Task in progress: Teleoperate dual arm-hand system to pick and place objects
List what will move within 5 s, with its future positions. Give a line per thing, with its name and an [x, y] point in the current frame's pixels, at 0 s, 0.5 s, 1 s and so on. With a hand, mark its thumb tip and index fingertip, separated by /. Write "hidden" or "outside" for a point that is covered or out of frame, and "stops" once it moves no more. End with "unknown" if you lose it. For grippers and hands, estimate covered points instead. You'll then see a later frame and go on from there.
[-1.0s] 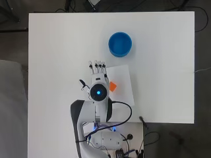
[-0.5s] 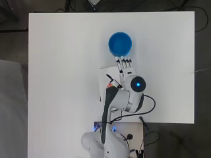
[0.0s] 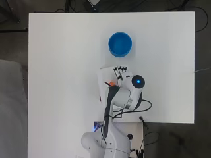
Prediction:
orange cube: [112, 87] [112, 87] [112, 82] [109, 61] [108, 39] hidden hidden hidden hidden hidden hidden
five-fingered robot hand: [105, 83]/[114, 67] [98, 92]/[105, 76] [106, 84]/[111, 75] [103, 63]/[108, 54] [102, 40]/[107, 32] [120, 35]/[125, 27] [122, 36]/[127, 28] [119, 48]/[123, 40] [115, 44]/[118, 36] [117, 36]/[122, 27] [110, 37]/[116, 25]

